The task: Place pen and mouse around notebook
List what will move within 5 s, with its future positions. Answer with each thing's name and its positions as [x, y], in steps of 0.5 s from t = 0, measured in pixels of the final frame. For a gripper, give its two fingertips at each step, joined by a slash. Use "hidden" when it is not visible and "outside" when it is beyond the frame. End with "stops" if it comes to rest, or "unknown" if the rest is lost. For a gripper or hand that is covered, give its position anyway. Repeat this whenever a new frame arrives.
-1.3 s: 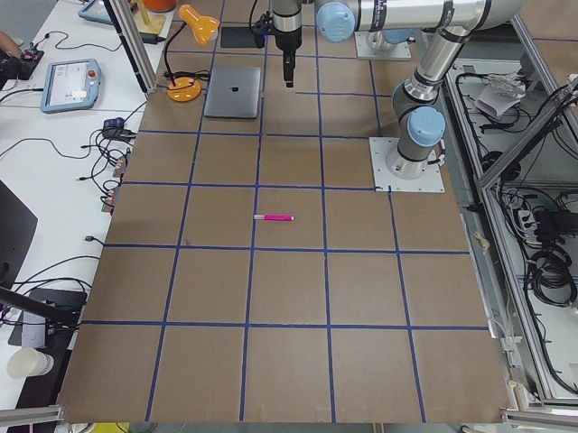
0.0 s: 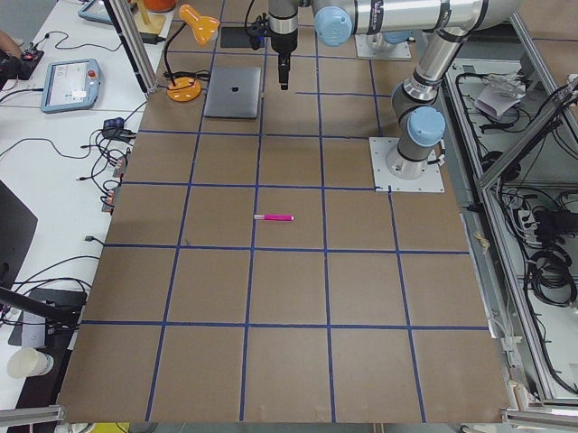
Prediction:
white computer mouse: hidden hidden hidden [287, 15] [287, 15] [287, 15] [287, 15] [287, 15] [284, 12] [277, 7] [270, 1]
right gripper: [284, 90]/[284, 86] [282, 107]/[282, 102] [279, 123]/[279, 118] [277, 147]/[277, 141] [276, 184]/[276, 178] [274, 216]/[274, 209] [269, 221]/[269, 213] [265, 226]/[265, 216] stops

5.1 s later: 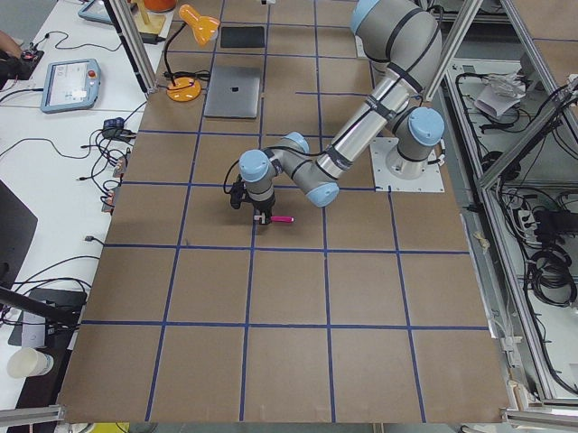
pink pen: [274, 218] [267, 202] [261, 186] [256, 157] [259, 125] [266, 101] [274, 90] [276, 90] stops
white computer mouse: [268, 0] [257, 13] [247, 27] [242, 32] stops
right gripper: [266, 224]/[266, 218] [262, 207]/[261, 201] [259, 189]/[257, 185] [257, 160]/[254, 156] [260, 128]/[256, 125] [268, 103]/[264, 101] [277, 92]/[272, 91] stops

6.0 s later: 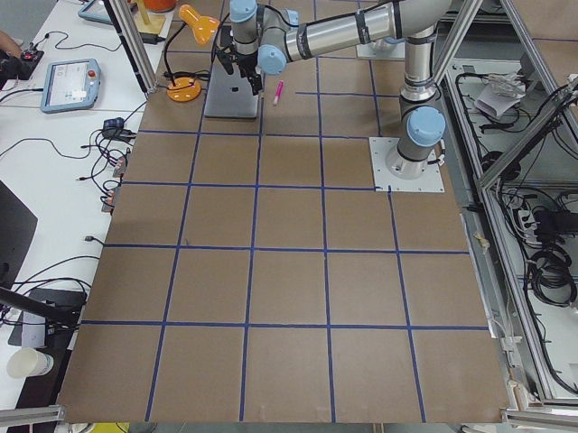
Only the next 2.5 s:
right gripper: [261, 91]/[254, 94] [262, 85]/[257, 84] [266, 83]/[263, 80] [277, 89]/[276, 84] [280, 90]/[279, 86] [284, 92]/[283, 87]

